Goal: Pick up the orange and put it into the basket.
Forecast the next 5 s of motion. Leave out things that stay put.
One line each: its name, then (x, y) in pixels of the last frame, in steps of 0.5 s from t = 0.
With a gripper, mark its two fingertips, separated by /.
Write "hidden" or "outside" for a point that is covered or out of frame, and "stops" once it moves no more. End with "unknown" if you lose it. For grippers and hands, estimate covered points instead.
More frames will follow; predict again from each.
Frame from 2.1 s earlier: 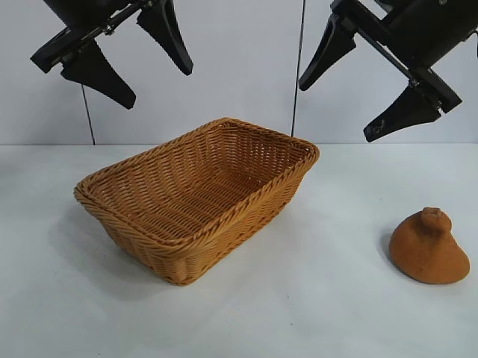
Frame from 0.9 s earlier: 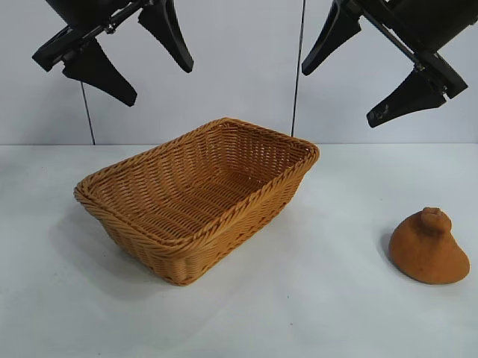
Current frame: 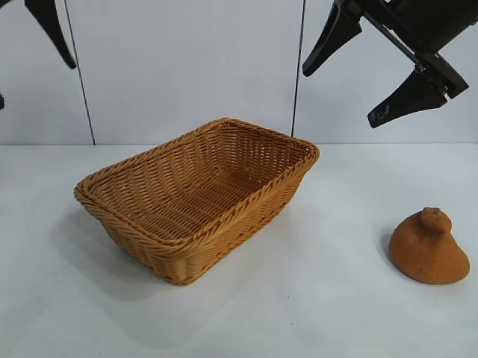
brown wicker basket: (196, 199) (196, 199) (196, 199) (203, 197) (217, 193) (231, 189) (235, 211) stops
left gripper: (1, 107)/(74, 68) (47, 172)/(111, 128) (77, 240)/(129, 204) (107, 248)/(143, 223) (112, 215)/(139, 204) (117, 182)/(134, 185) (120, 199)/(146, 199) (108, 164)/(169, 151) (76, 82)/(128, 69) (20, 77)/(38, 65) outside
right gripper: (305, 75)/(370, 125) (305, 77)/(371, 128) (305, 77)/(371, 128) (305, 78)/(372, 129) (306, 80)/(372, 131) (306, 82)/(373, 134) (306, 83)/(374, 134) (307, 84)/(375, 135) (309, 87)/(377, 137) stops

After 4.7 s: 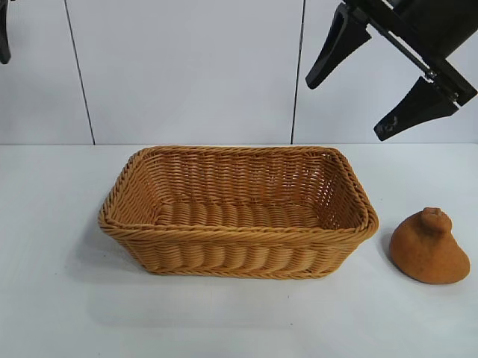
orange with knobbed top: (429, 248) (429, 248) (429, 248) (429, 248) (429, 248) (429, 248) (431, 237) (418, 190) (343, 144) (271, 101) (253, 159)
right gripper: (309, 88)/(378, 139) (309, 88)/(378, 139) (310, 89)/(379, 140) (320, 101)/(392, 147) (364, 132)/(438, 160) (409, 174)/(475, 188) (409, 228)/(465, 234) (414, 187)/(443, 176) (340, 141)/(369, 127) (268, 98)/(298, 82) (235, 134)/(284, 125)

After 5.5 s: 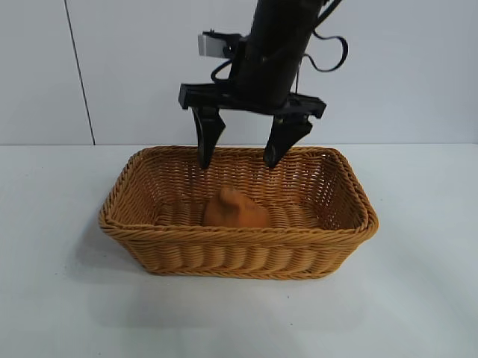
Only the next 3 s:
right gripper: (204, 169)/(270, 167) (208, 61)/(282, 61) (349, 48)/(419, 50) outside outside outside outside

